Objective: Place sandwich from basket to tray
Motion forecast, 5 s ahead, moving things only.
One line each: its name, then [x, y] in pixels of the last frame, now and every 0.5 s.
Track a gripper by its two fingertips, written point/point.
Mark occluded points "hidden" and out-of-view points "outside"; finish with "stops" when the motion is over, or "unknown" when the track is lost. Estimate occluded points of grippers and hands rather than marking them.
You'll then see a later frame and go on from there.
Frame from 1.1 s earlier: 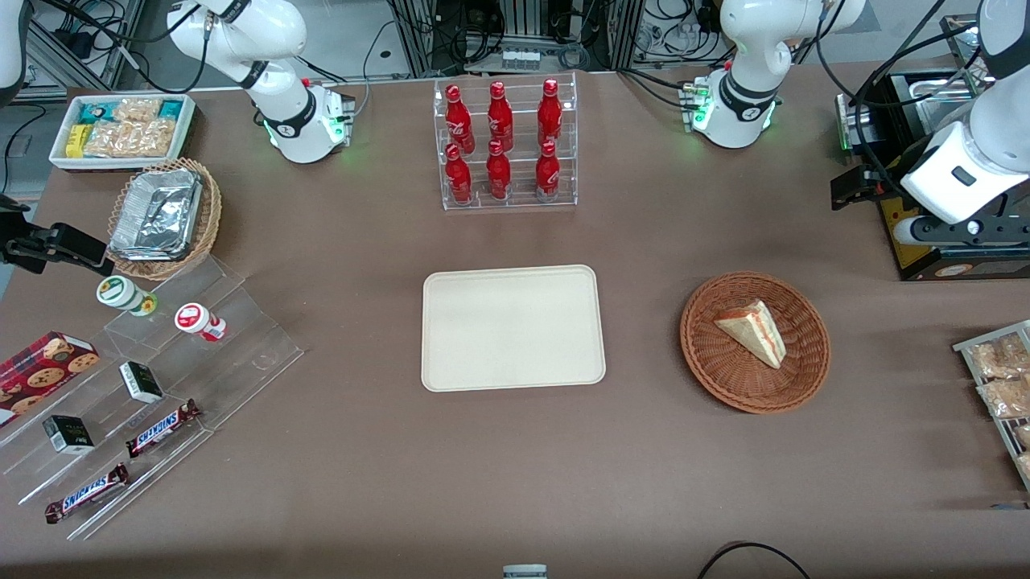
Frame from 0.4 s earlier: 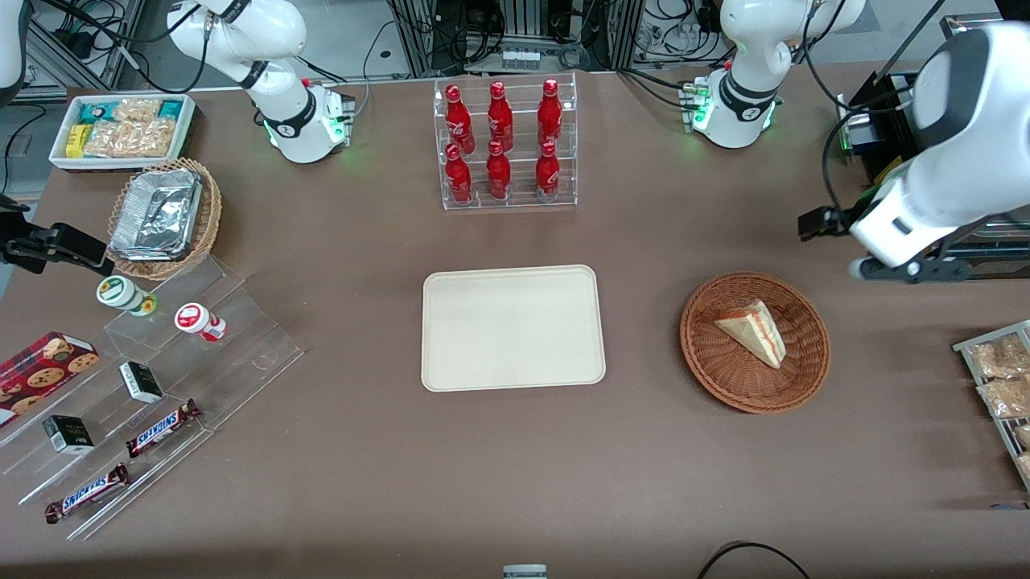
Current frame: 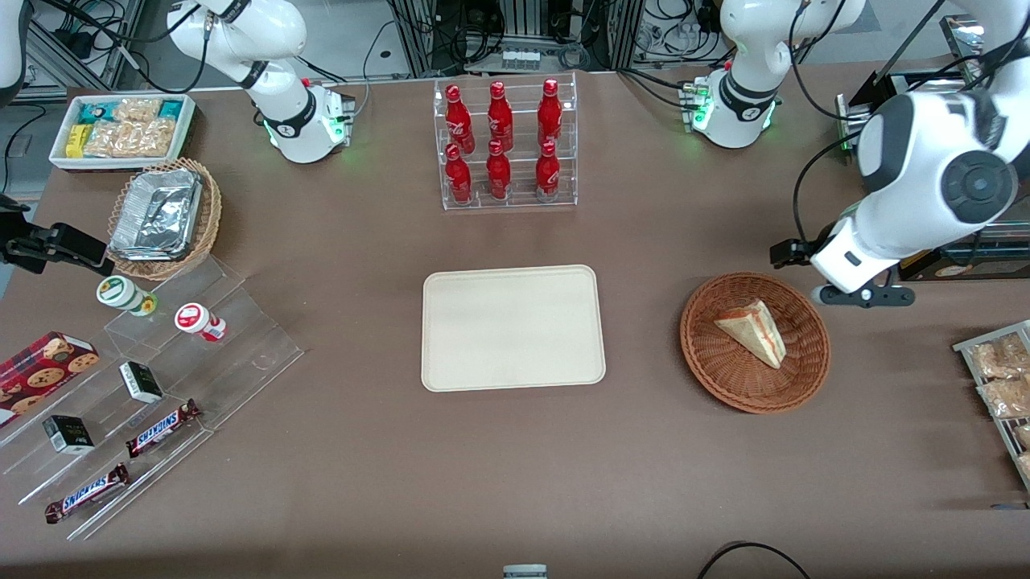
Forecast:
triangular sandwich: [753, 331] [753, 331] [753, 331] [753, 331] [754, 331] [752, 327] [696, 318] [607, 316] [539, 318] [513, 321] [513, 325]
gripper: [778, 263]/[831, 264] [764, 290]/[810, 278] [755, 327]/[787, 298] [744, 337]/[770, 306] [744, 330]/[760, 310] [761, 318]/[768, 311] [698, 293]/[705, 290] [598, 289]/[606, 288] [525, 287]/[532, 287] [510, 298]/[517, 297] [510, 308]/[519, 306]

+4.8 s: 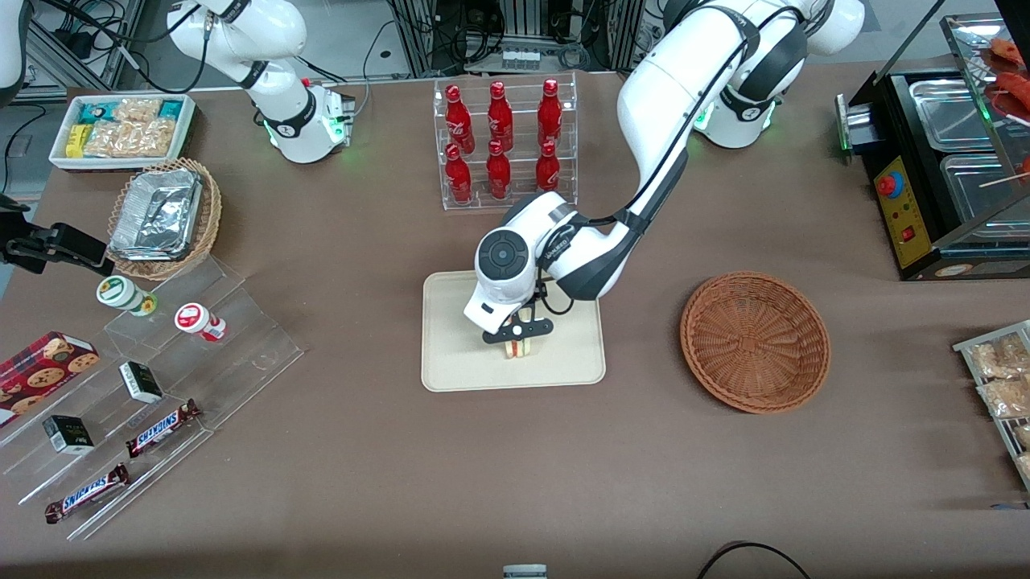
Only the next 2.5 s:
gripper: [511, 306]/[518, 304] [498, 311]/[527, 305] [491, 298]/[537, 290] [563, 298]/[614, 290] [679, 297]/[734, 292] [768, 259]/[826, 259]

